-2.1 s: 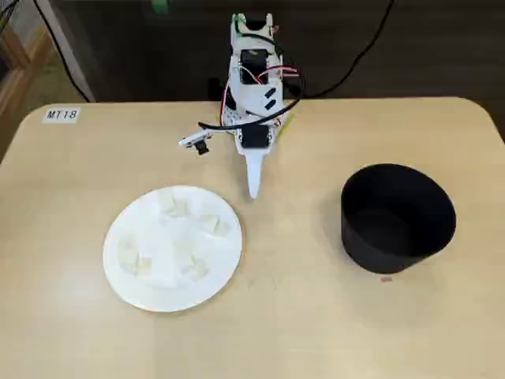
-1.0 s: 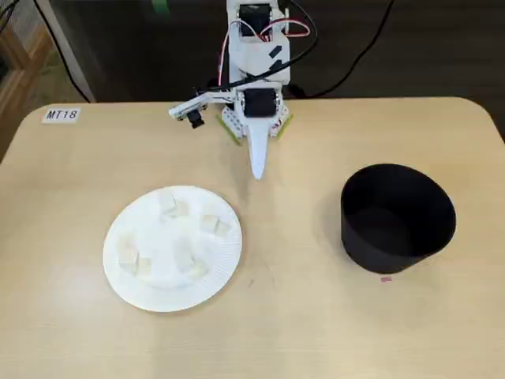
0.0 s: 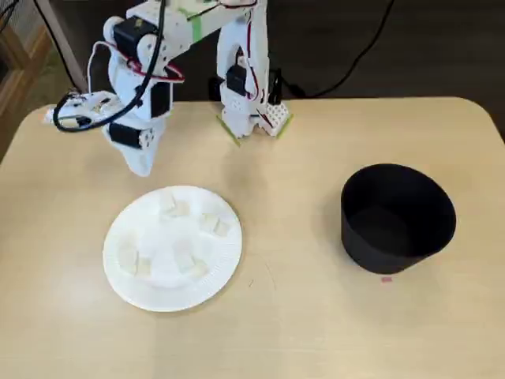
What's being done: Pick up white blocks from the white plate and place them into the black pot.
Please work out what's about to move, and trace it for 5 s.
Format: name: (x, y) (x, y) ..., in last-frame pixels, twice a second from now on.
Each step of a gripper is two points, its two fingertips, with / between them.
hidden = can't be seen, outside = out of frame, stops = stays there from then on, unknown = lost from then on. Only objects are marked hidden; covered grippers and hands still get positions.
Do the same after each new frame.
white block: (129, 260) (129, 260) (129, 260) (124, 257) (117, 253) (111, 249) (330, 174) (386, 201) (382, 238) stops
white robot gripper: (147, 174)/(144, 177) (123, 227)/(119, 233) (130, 246)/(118, 272) (128, 247)/(114, 275) (122, 245)/(108, 270) (116, 242)/(103, 265) (324, 174)/(336, 183) (382, 194)/(398, 197) (384, 205)/(391, 206) (205, 187)/(204, 190) (170, 197)/(167, 205)

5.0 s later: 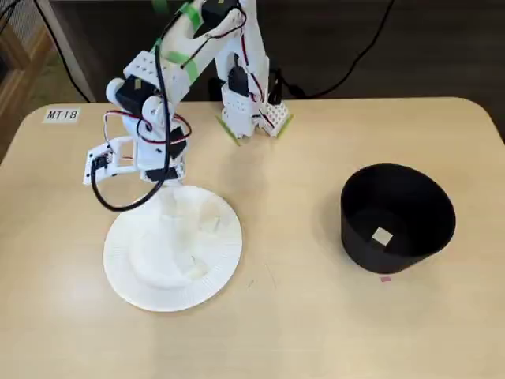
white block: (168, 204) (168, 204) (168, 204) (168, 204) (159, 206) (297, 195) (391, 197) (400, 227) (407, 242) stops
white robot gripper: (170, 197)/(167, 205) (170, 196)/(168, 213) (170, 195)/(168, 222) (171, 198)/(167, 223) (162, 201)/(154, 217) (294, 195)/(303, 205) (384, 198)/(405, 206) (336, 198)/(346, 204) (244, 207)/(245, 212) (200, 221)/(201, 234) (196, 231)/(199, 254)

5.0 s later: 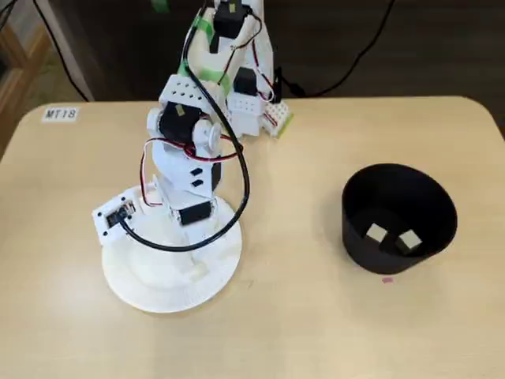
white block: (185, 261) (185, 261) (185, 261) (195, 257) (307, 215) (421, 174) (402, 196) (393, 234) stops
white robot gripper: (196, 231)/(199, 254) (186, 242)/(185, 274) (186, 252)/(184, 267) (194, 250)/(195, 268) (300, 214)/(313, 223) (412, 179)/(436, 175) (384, 190)/(406, 191) (313, 191)/(317, 193) (215, 186)/(215, 189) (216, 198)/(214, 210) (210, 208)/(203, 232)

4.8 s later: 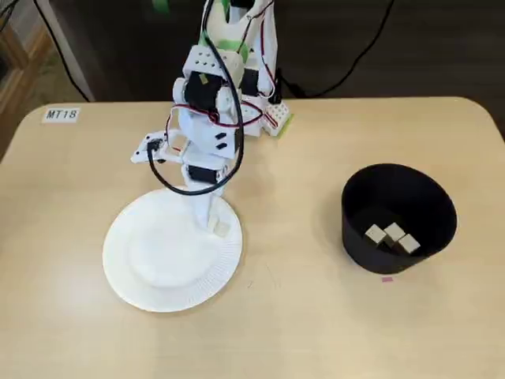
white block: (209, 224) (209, 224) (209, 224) (197, 245) (347, 202) (408, 218) (406, 242) (379, 250) stops
white robot gripper: (211, 205)/(204, 228) (210, 212)/(201, 239) (211, 216)/(203, 234) (199, 238)/(196, 257) (343, 204)/(358, 207) (399, 194)/(431, 188) (365, 197)/(370, 198) (264, 113)/(265, 116) (267, 178)/(268, 182) (265, 182)/(266, 186) (264, 186)/(264, 189)

